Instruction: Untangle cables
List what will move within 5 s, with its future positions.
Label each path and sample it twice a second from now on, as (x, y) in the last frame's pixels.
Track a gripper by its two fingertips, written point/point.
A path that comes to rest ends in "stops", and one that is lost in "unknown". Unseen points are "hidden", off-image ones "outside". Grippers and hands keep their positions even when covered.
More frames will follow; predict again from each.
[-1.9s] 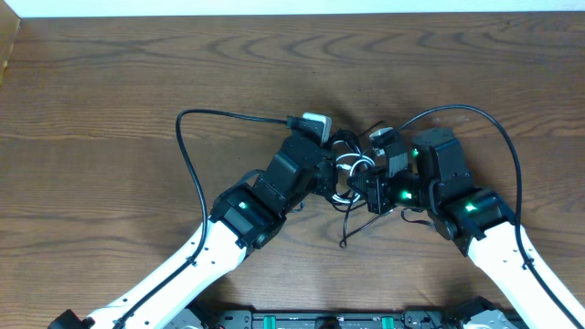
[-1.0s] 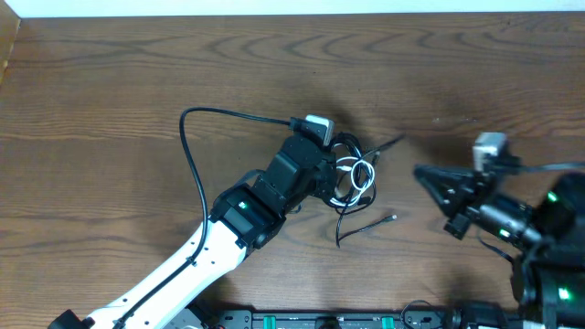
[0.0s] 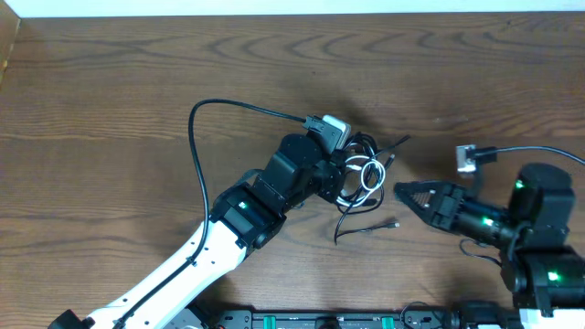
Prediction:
black cable: (362, 175) (362, 171) (363, 164) (361, 171) (356, 175) (353, 179) (350, 184) (347, 185) (341, 179) (337, 175) (334, 177)
white cable: (362, 178) (364, 174) (364, 164) (360, 172) (353, 177) (348, 182) (345, 187) (343, 188) (341, 177) (340, 169) (338, 173)
robot's left gripper: (346, 152)/(348, 153) (348, 149)/(350, 150) (344, 143)/(346, 143) (350, 157)/(353, 157) (338, 156)/(340, 156) (342, 163)/(344, 163) (344, 166)/(345, 166) (343, 163)/(345, 163) (326, 146)/(327, 146) stops
robot's right gripper: (396, 188)/(401, 192) (359, 186)/(366, 188) (342, 201)/(354, 196) (344, 204)/(356, 190) (342, 220)/(353, 202) (336, 217)/(347, 199) (338, 220)/(340, 217) (336, 227)/(336, 227) (346, 266)/(346, 266) (325, 224)/(332, 210) (320, 214)/(324, 208)

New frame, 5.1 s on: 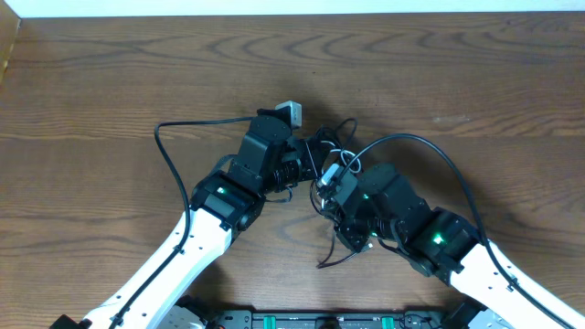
black cable: (334, 177) (328, 173) (320, 160) (329, 164) (349, 171) (353, 167) (355, 164) (335, 140) (326, 138) (345, 165) (348, 161)
white cable: (337, 174) (333, 180) (327, 159) (336, 167) (352, 177) (356, 174) (356, 173) (330, 154) (324, 147) (337, 171) (343, 170)
robot's left gripper: (327, 148)/(328, 148) (326, 146)/(328, 145) (307, 126)/(309, 126) (328, 138)/(329, 138) (353, 149)/(354, 149) (355, 147)/(356, 148) (356, 144)/(358, 144) (325, 117)/(327, 117) (319, 113)/(321, 113) (341, 142)/(341, 143) (344, 134)/(345, 135)
robot's right gripper: (322, 214)/(322, 214) (320, 247)/(320, 247) (344, 275)/(344, 275) (372, 212)/(385, 205) (381, 198)/(399, 196) (358, 211)/(373, 207) (325, 215)/(332, 211) (331, 241)/(331, 241) (356, 240)/(364, 233) (378, 199)/(394, 196) (376, 198)/(390, 196)

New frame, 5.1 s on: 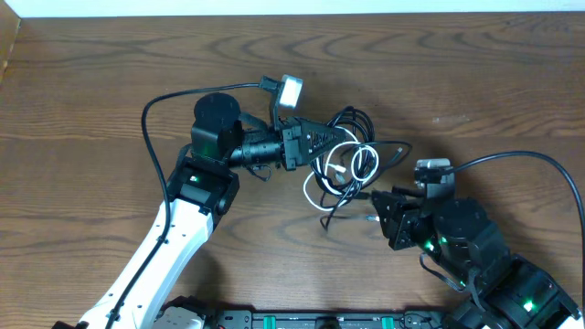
black cable: (349, 160) (349, 165) (350, 164) (356, 159) (367, 148) (367, 144) (351, 133) (324, 123) (335, 133) (348, 143) (347, 143)
white cable: (344, 170) (345, 174) (349, 175) (362, 171) (394, 164) (407, 167) (408, 156) (333, 129) (336, 136) (352, 145) (350, 146)
robot's left gripper: (344, 134)/(345, 134) (345, 136)/(345, 136) (345, 140)/(345, 140) (348, 144)/(348, 144) (349, 146)/(350, 146) (346, 152)/(346, 153) (320, 136)/(321, 137) (291, 121)/(292, 122) (330, 139)/(331, 140) stops
robot's right gripper: (373, 194)/(390, 191) (371, 186)/(386, 184) (361, 172)/(368, 172) (407, 175)/(407, 175) (483, 171)/(484, 172) (507, 173)/(509, 174) (535, 164)/(538, 167) (571, 164)/(575, 167) (441, 160)/(455, 161) (369, 153)/(378, 153) (345, 161)/(355, 160)

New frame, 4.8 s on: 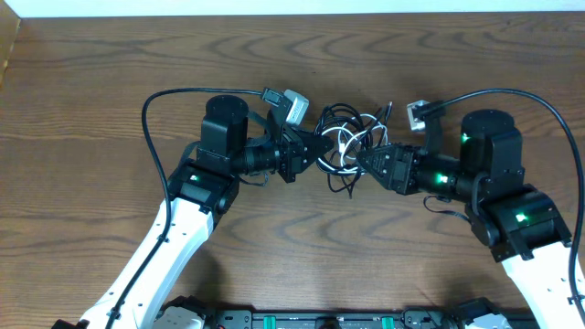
white cable: (352, 145) (348, 146) (340, 148) (337, 147) (341, 141) (350, 141) (347, 143) stops
robot's right gripper: (358, 157)/(367, 157) (339, 144)/(349, 146) (338, 132)/(346, 135) (340, 131)/(342, 133) (350, 117)/(350, 117) (373, 94)/(373, 94) (362, 128)/(364, 128) (346, 162)/(355, 163) (347, 146)/(359, 145) (343, 130)/(350, 134) (334, 123)/(335, 123)

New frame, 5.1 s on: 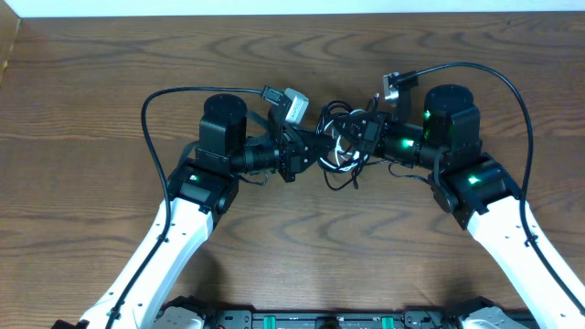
black cable: (346, 140) (350, 144) (354, 148) (355, 152) (350, 152) (349, 154) (376, 168) (409, 177) (410, 178) (410, 178) (401, 176)
white cable: (343, 143) (347, 140) (351, 138) (355, 137) (356, 140) (369, 137) (402, 142) (421, 165) (421, 167) (421, 168) (413, 161)
robot's left gripper: (335, 142)/(336, 143) (325, 134)/(345, 158) (351, 153)/(358, 160) (342, 135)/(373, 157) (352, 138)/(368, 148) (356, 157)/(358, 158) (359, 165)/(369, 173) (352, 161)/(378, 179) (329, 151)/(366, 169) (320, 148)/(359, 164) (317, 151)/(357, 167)
robot's right gripper: (334, 123)/(334, 123) (327, 108)/(327, 108) (326, 106)/(326, 106) (343, 104)/(343, 104) (346, 102)/(346, 102) (397, 72)/(397, 72) (434, 76)/(434, 76) (432, 63)/(432, 63) (420, 136)/(433, 144) (400, 164)/(417, 172) (395, 182)/(395, 182)

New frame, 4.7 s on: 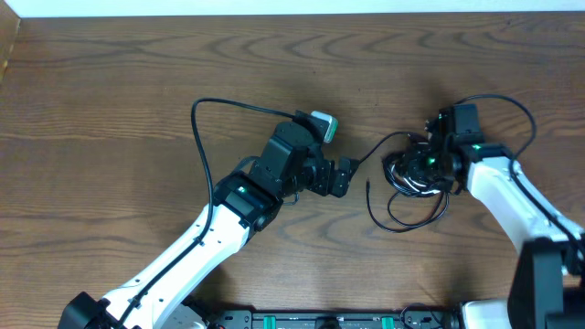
black cable: (410, 178) (397, 174) (381, 171) (360, 167) (339, 163) (329, 162) (329, 161) (328, 159) (331, 162) (341, 168) (345, 172)
white cable: (421, 168) (409, 158) (392, 151) (369, 153) (345, 155) (334, 156) (332, 155) (330, 146) (336, 138) (349, 145) (355, 149)
robot's left gripper: (319, 148)/(358, 165) (317, 152)/(356, 168) (317, 152)/(356, 168) (308, 148)/(349, 161) (248, 142)/(289, 132) (248, 145)/(288, 134) (248, 145)/(289, 134) (248, 147)/(288, 136) (248, 148)/(288, 137) (268, 147)/(306, 143) (293, 156)/(325, 149)
robot's right gripper: (396, 166)/(413, 173) (393, 177)/(393, 177) (399, 109)/(399, 109) (410, 128)/(415, 128) (349, 154)/(365, 161) (342, 160)/(352, 167) (339, 161)/(344, 164) (330, 150)/(330, 150) (342, 122)/(342, 122) (354, 126)/(354, 126) (354, 127)/(354, 127)

